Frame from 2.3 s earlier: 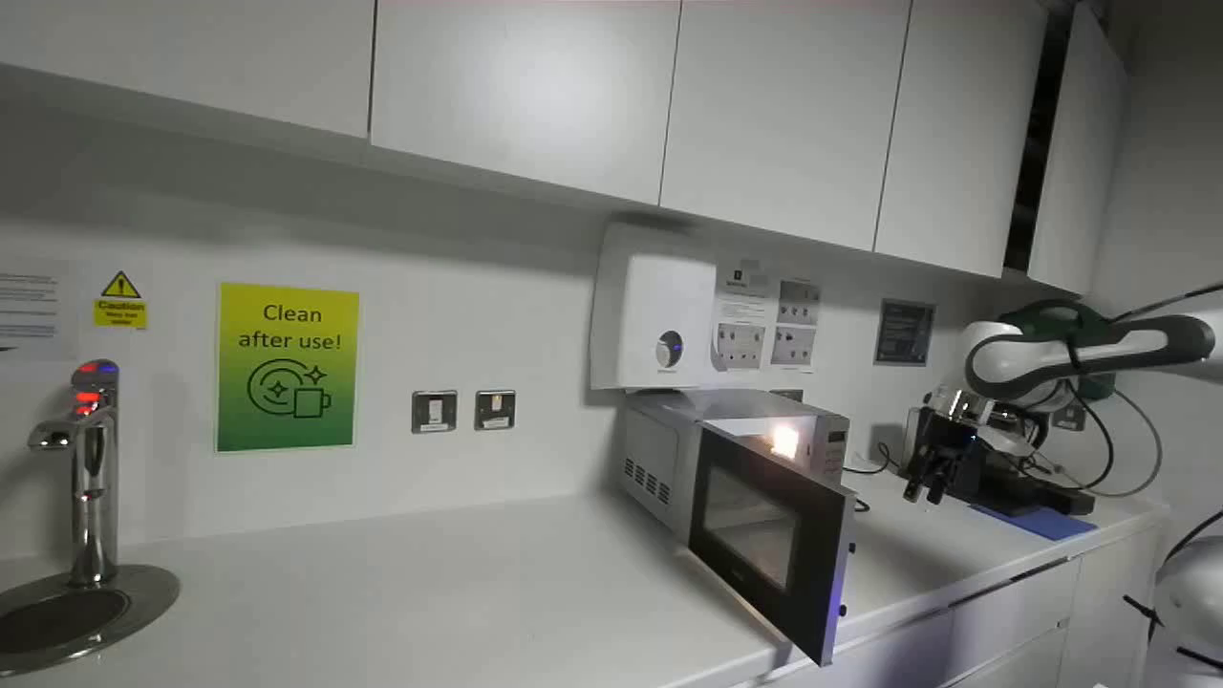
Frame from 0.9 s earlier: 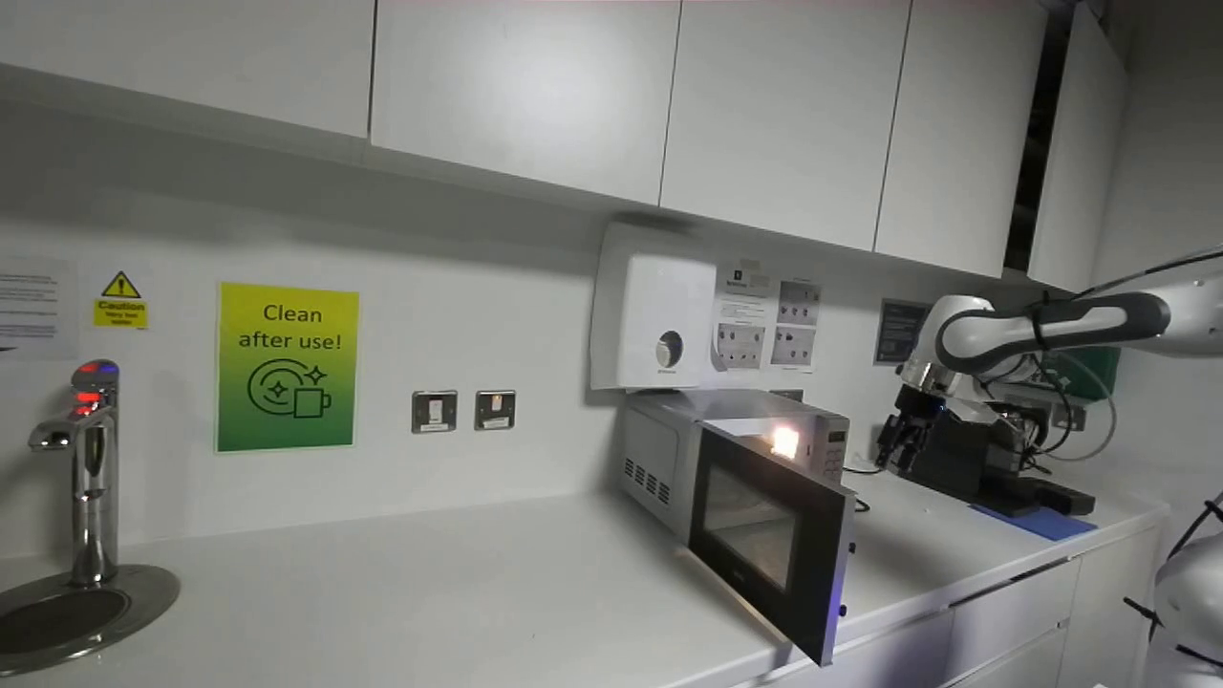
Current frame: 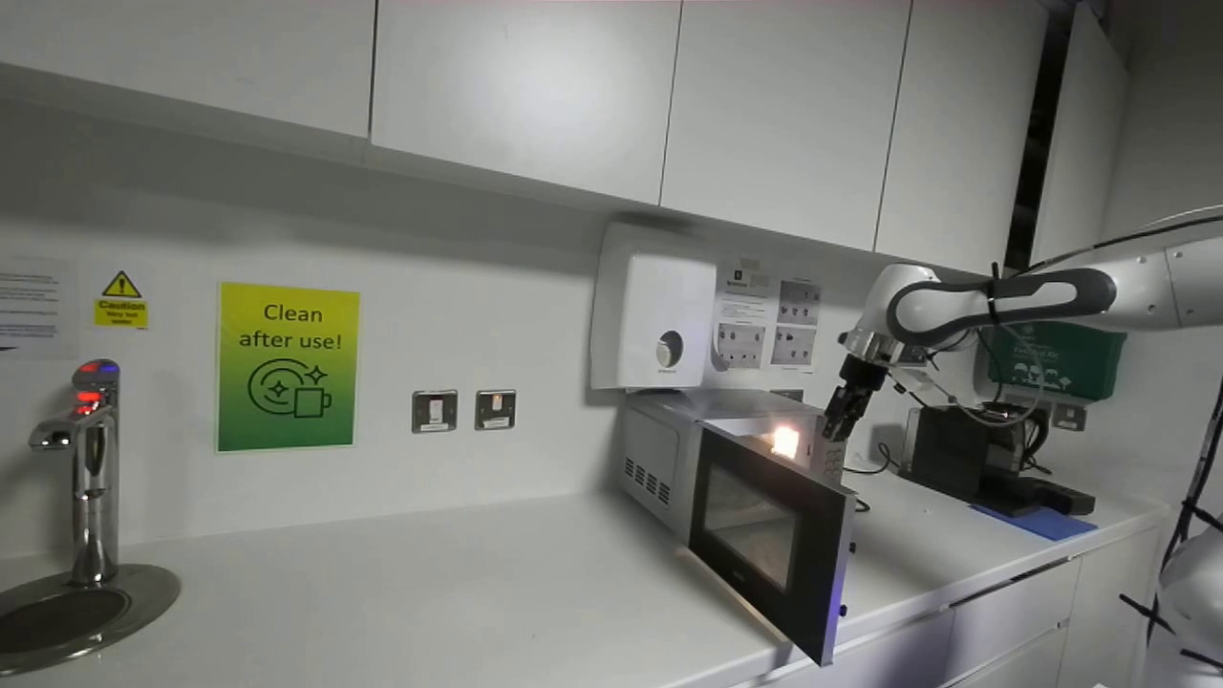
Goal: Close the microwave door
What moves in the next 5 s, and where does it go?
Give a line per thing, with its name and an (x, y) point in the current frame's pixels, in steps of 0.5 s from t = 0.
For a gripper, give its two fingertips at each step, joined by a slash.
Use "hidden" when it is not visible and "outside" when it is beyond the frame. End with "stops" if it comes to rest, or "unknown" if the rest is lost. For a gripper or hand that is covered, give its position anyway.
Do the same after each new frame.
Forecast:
gripper: (842, 435)/(826, 440) (818, 433)/(805, 438) (800, 423)/(790, 429) (782, 419)/(773, 426) (767, 425)/(756, 430) (780, 422)/(760, 431) (788, 424)/(758, 425) (804, 430)/(768, 425) (817, 450)/(778, 446) (817, 459)/(779, 455) (813, 463)/(775, 457)

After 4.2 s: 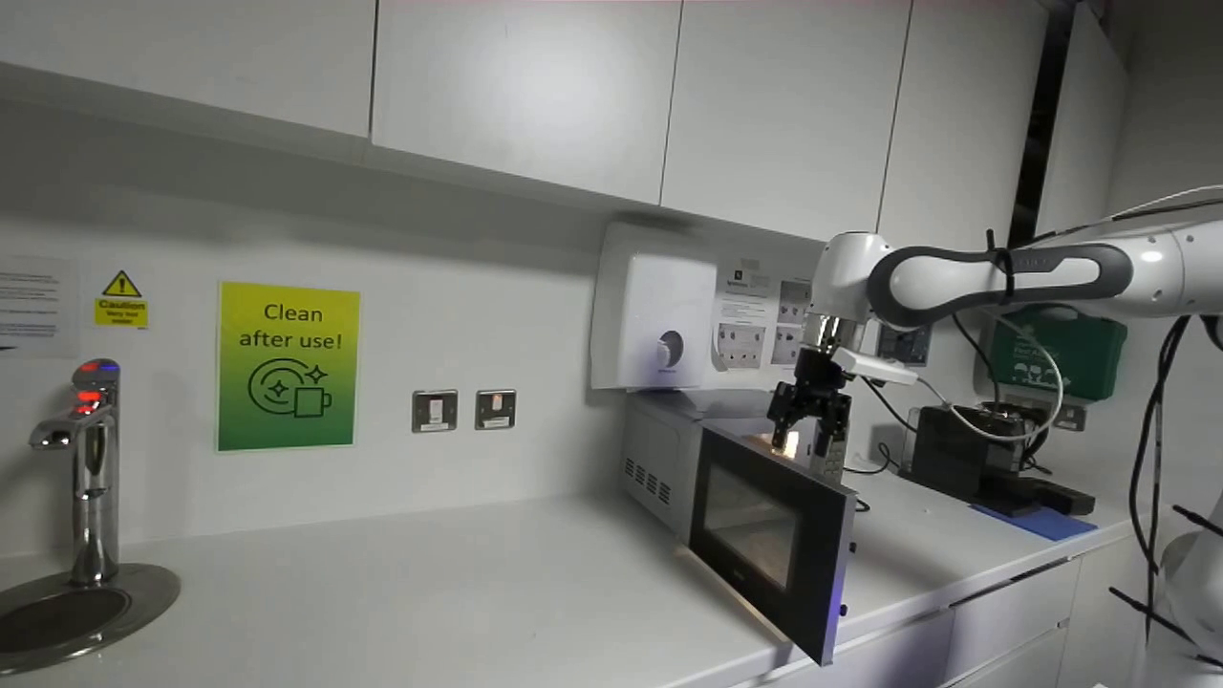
gripper: (817, 455)/(779, 451) (816, 461)/(777, 456) (811, 463)/(773, 457) (809, 464)/(772, 459) (806, 470)/(769, 466) stops

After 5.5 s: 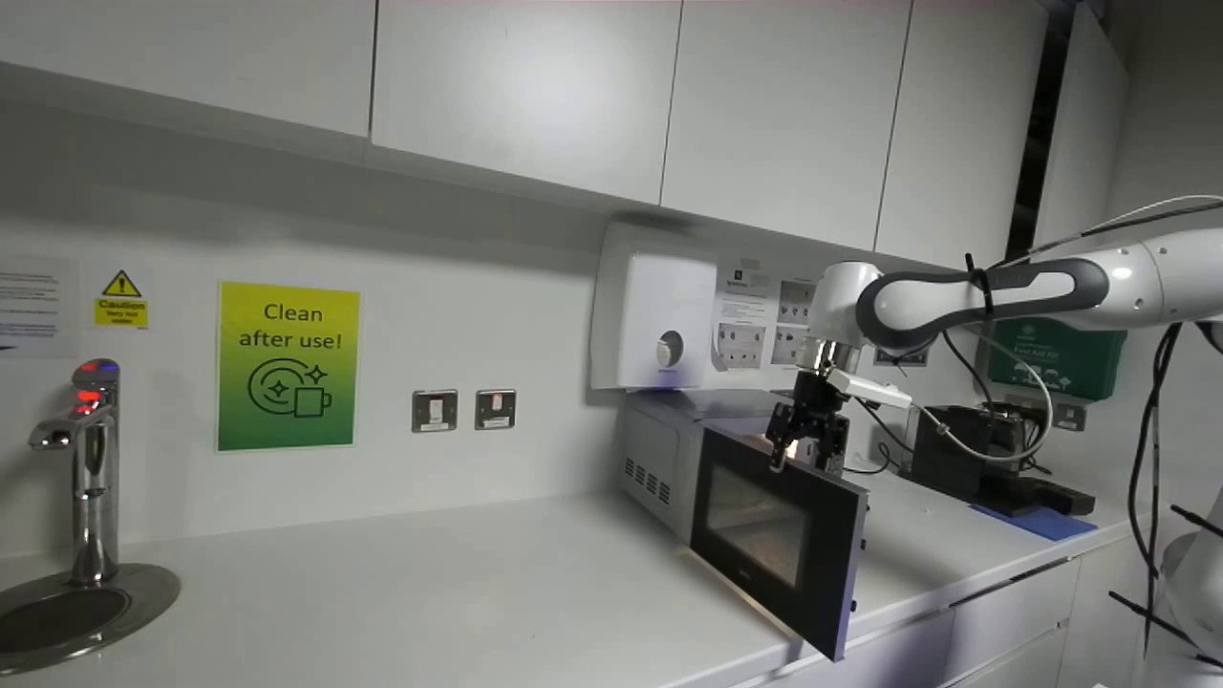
gripper: (816, 478)/(777, 471) (820, 477)/(782, 470) (822, 478)/(786, 471) (835, 485)/(800, 481) (844, 484)/(811, 484) (843, 481)/(814, 483) (842, 478)/(817, 481) (846, 476)/(825, 481) (851, 474)/(834, 481) (854, 472)/(841, 480) (856, 472)/(847, 480)

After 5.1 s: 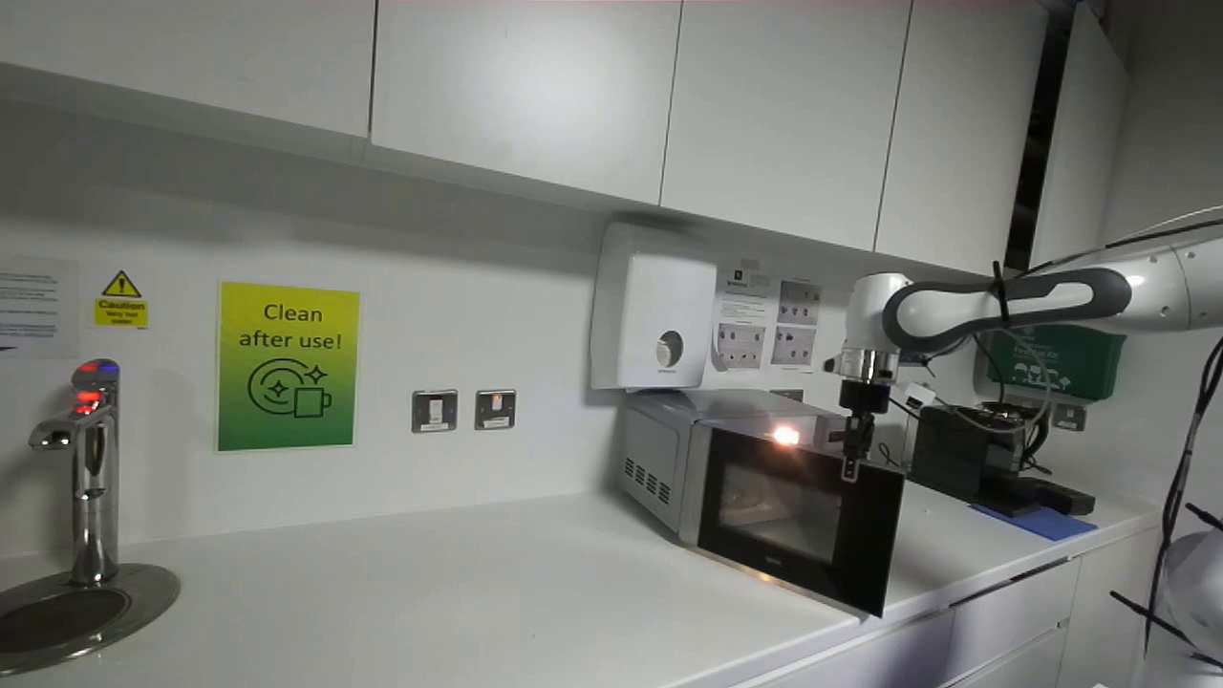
gripper: (856, 472)/(849, 481) (858, 470)/(853, 478) (860, 467)/(858, 475) (864, 465)/(863, 472) (861, 463)/(863, 470) stops

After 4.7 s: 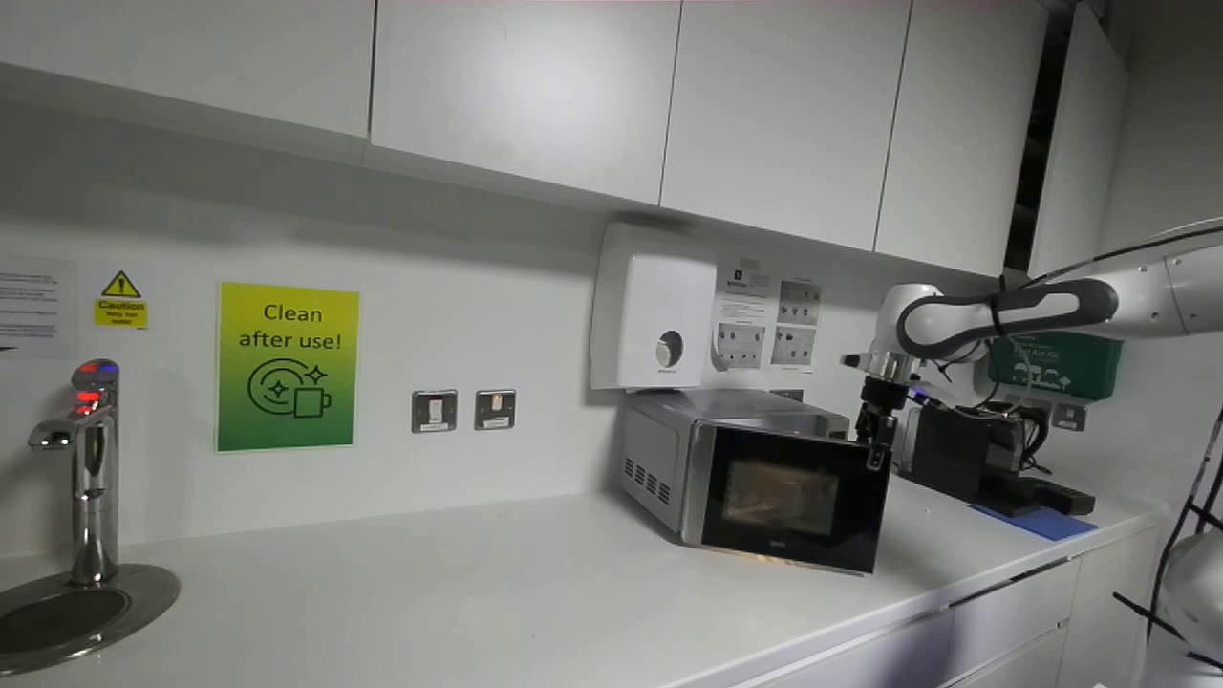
gripper: (859, 455)/(871, 468) (858, 451)/(871, 465) (852, 450)/(865, 465) (848, 452)/(861, 468) (847, 449)/(860, 465) (845, 444)/(857, 460) (844, 442)/(855, 458) (842, 438)/(853, 454) (836, 434)/(846, 450) (832, 430)/(839, 446) (833, 428)/(838, 444)

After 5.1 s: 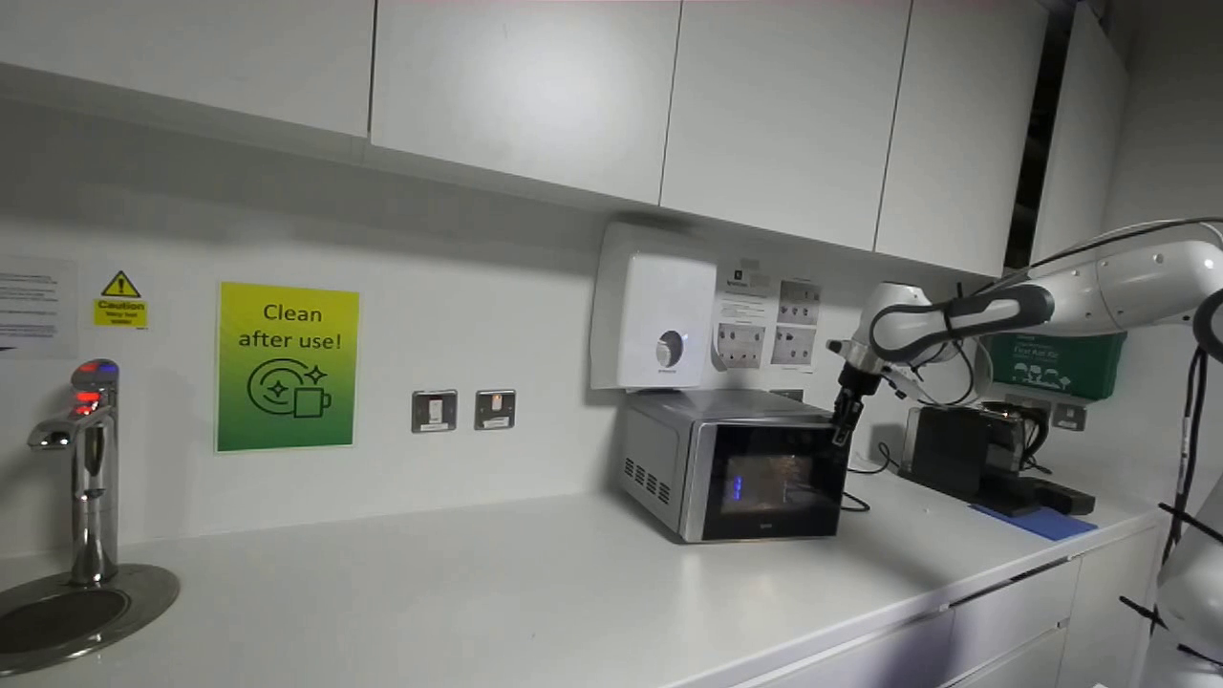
gripper: (833, 427)/(837, 443) (836, 424)/(834, 440) (838, 421)/(831, 437) (840, 420)/(829, 436) (843, 416)/(830, 432) (845, 414)/(830, 431) (848, 412)/(831, 429) (847, 409)/(829, 426) (848, 410)/(829, 426) (845, 411)/(826, 426) (839, 410)/(818, 421)

